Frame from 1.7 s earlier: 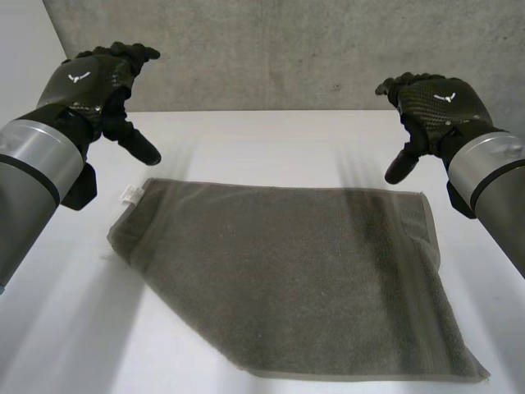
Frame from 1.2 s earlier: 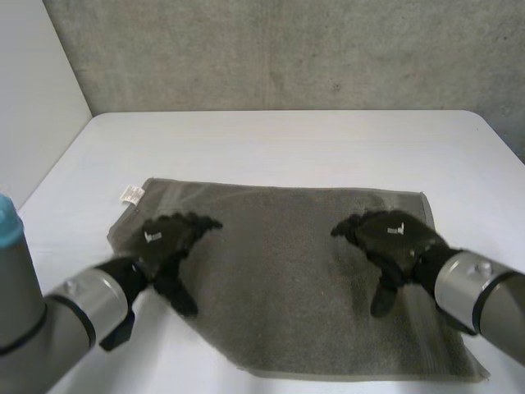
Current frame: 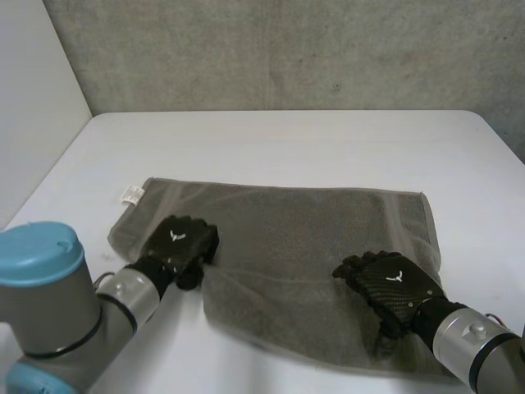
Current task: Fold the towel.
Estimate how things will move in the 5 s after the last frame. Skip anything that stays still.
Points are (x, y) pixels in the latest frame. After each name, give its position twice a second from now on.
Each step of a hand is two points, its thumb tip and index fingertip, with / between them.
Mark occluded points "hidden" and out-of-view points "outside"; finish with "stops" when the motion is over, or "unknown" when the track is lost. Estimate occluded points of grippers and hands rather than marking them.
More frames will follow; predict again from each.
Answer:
grey towel: (301, 270) (302, 266) (304, 262) (304, 260) (304, 261) (302, 258) (288, 242) (293, 250) (304, 265) stops
left hand: (194, 282)/(208, 262) (195, 264)/(207, 245) (196, 246)/(206, 228) (196, 237)/(205, 219) (195, 241)/(204, 224) (194, 245)/(203, 228) (192, 246)/(202, 229) (192, 263)/(203, 247) (193, 279)/(203, 265) stops
right hand: (382, 352)/(335, 274) (390, 332)/(349, 262) (399, 312)/(363, 251) (401, 310)/(370, 254) (394, 335)/(365, 279) (393, 343)/(365, 287) (411, 283)/(385, 230) (420, 291)/(393, 236) (415, 336)/(384, 277) (401, 354)/(371, 301) (403, 332)/(380, 294)

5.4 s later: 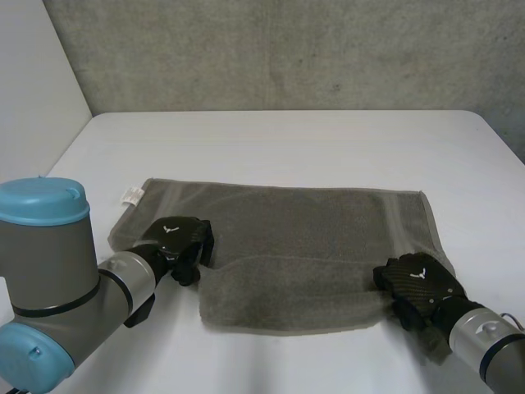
grey towel: (295, 258) (289, 184) (283, 110) (279, 106) (279, 208) (278, 228) (285, 213) (294, 195) (303, 178) (288, 132) (267, 80)
left hand: (194, 279)/(204, 264) (179, 200)/(189, 182) (163, 122)/(173, 100) (163, 116)/(177, 85) (187, 220)/(208, 170) (225, 267)/(256, 194) (206, 247)/(233, 183) (170, 215)/(191, 168) (135, 182)/(149, 152) outside outside
right hand: (405, 323)/(381, 286) (411, 230)/(390, 191) (417, 136)/(400, 96) (413, 122)/(398, 85) (395, 229)/(379, 197) (396, 248)/(382, 218) (414, 223)/(400, 193) (435, 193)/(419, 162) (457, 164)/(439, 131) outside outside

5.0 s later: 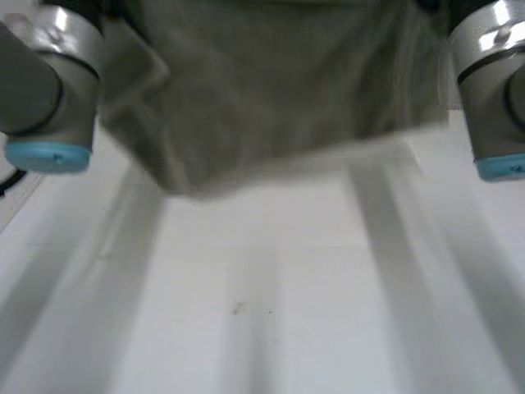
grey towel: (267, 80) (275, 138) (283, 195) (285, 205) (289, 207) (294, 245) (296, 264) (294, 252) (292, 235) (292, 235) (345, 241)
left hand: outside outside (162, 255)/(176, 230) (167, 250)/(180, 230) (138, 245)/(148, 224) (105, 290)/(120, 264) (94, 308)/(113, 280) (116, 266)/(137, 224) (149, 206)/(173, 141) (155, 260)/(171, 186) (153, 263)/(169, 188)
right hand: outside outside (413, 240)/(401, 215) (419, 232)/(410, 207) (425, 241)/(413, 216) (447, 293)/(423, 268) (460, 308)/(431, 282) (458, 259)/(434, 218) (454, 189)/(436, 123) (457, 277)/(444, 240) (523, 250)/(521, 215)

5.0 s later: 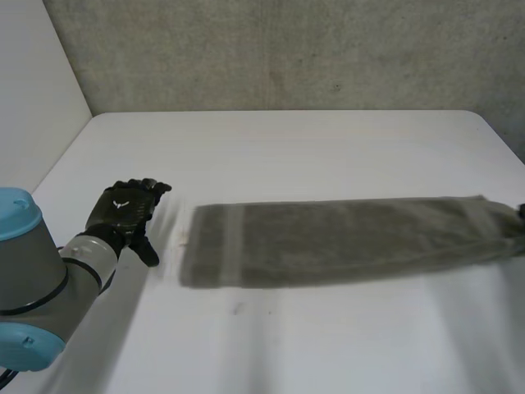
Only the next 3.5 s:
grey towel: (345, 241) (336, 245) (299, 245) (304, 248) (301, 251) (283, 254) (281, 258) (276, 260)
left hand: (153, 263)/(169, 188) (155, 263)/(170, 188) (156, 263)/(171, 188) (157, 265)/(173, 189) (157, 261)/(173, 185) (187, 231)/(200, 148) (238, 225)/(244, 141) (243, 290)/(243, 223)
right hand: (523, 250)/(521, 215) (412, 228)/(396, 198) (279, 280)/(244, 232) (363, 272)/(333, 220) (344, 285)/(320, 251) (274, 273)/(244, 218) (311, 249)/(284, 172) (318, 277)/(295, 215)

